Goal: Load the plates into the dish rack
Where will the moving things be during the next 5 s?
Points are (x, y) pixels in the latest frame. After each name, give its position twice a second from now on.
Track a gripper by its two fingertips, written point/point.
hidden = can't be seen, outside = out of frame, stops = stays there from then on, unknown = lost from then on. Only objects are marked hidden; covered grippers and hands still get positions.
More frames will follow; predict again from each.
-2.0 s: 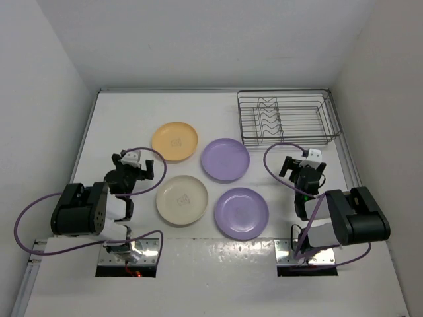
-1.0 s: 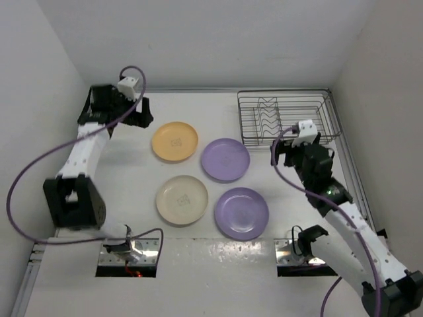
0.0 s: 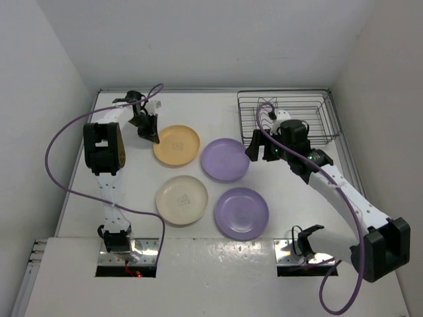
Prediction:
orange plate: (176, 145) (197, 117) (207, 126) (248, 85) (273, 90) (271, 100) (270, 105) stops
purple plate: (241, 213) (241, 213) (241, 213) (241, 213) (241, 213) (241, 213) (241, 213) (241, 213) (241, 213) (243, 213) (247, 168)
robot's left gripper: (158, 142)/(158, 142) (173, 97)/(173, 97) (196, 104)/(196, 105) (178, 89)/(189, 103) (169, 105)/(179, 117) (169, 110)/(180, 121) (167, 112)/(178, 123) (172, 155)/(178, 165) (170, 166)/(176, 176) (169, 171)/(175, 180) (167, 174)/(174, 184)
robot's right gripper: (247, 151)/(266, 148) (229, 117)/(244, 110) (223, 117)/(224, 116) (262, 81)/(265, 79) (286, 82)/(287, 79) (280, 91)/(281, 88) (280, 98)/(283, 86) (273, 89)/(292, 71) (247, 162)/(260, 153) (259, 199)/(264, 197) (261, 183)/(262, 182)

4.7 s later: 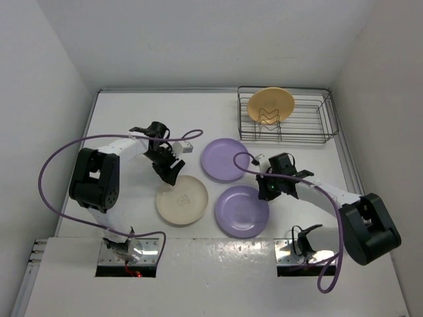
purple plate: (242, 211) (250, 140) (259, 96) (268, 92) (271, 99) (271, 104) (270, 108) stops
cream plate: (182, 199) (182, 199) (182, 199) (182, 199) (182, 199) (182, 199) (182, 201) (186, 196) (203, 154) (236, 120) (263, 102)
robot's left gripper: (168, 175)/(175, 185) (167, 170)/(174, 180) (167, 161)/(175, 170) (166, 155)/(173, 164) (163, 158)/(171, 167) (166, 159)/(173, 167) (170, 178)/(174, 187) (177, 179)/(177, 179) (193, 132)/(193, 132) (189, 126)/(195, 139) (177, 134)/(185, 145)
robot's right gripper: (260, 197)/(260, 197) (264, 151)/(264, 150) (277, 64)/(278, 63) (281, 68)/(281, 68) (280, 85)/(280, 85) (274, 98)/(277, 91) (274, 95)/(289, 77) (255, 122)/(272, 103) (211, 148)/(218, 140) (239, 116)/(241, 114) (280, 78)/(281, 75)

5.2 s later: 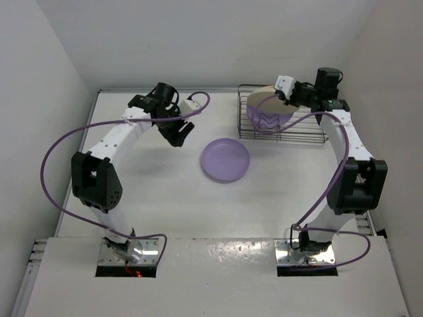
cream plate: (272, 100) (273, 107) (271, 112) stops
purple plate: (225, 160) (225, 160) (225, 160) (225, 160) (225, 160) (226, 166) (234, 155) (255, 107) (272, 103) (272, 115) (266, 112)
robot's left gripper: (173, 134)/(182, 145) (172, 138)/(181, 148) (172, 139)/(181, 149) (172, 139)/(181, 149) (171, 146)/(180, 155) (171, 144)/(180, 153) (169, 143)/(178, 152) (167, 142)/(176, 151) stops
robot's right gripper: (278, 93)/(279, 89) (276, 100)/(277, 96) (274, 107)/(279, 94) (250, 93)/(267, 78) (241, 159)/(253, 157) (247, 157)/(248, 157) (248, 137)/(248, 137) (272, 79)/(272, 79) (277, 82)/(277, 82) (274, 100)/(274, 100) (271, 95)/(273, 90)

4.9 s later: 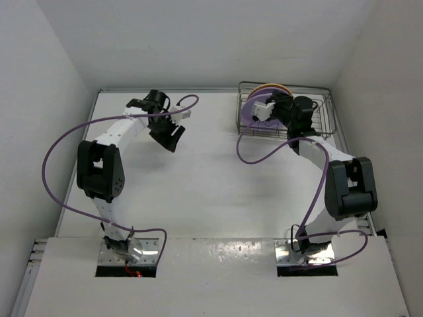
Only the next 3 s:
robot's right gripper: (271, 95)/(273, 91) (276, 95)/(277, 93) (274, 104)/(278, 89) (280, 92)/(307, 80) (292, 149)/(312, 164) (293, 169)/(310, 187) unknown

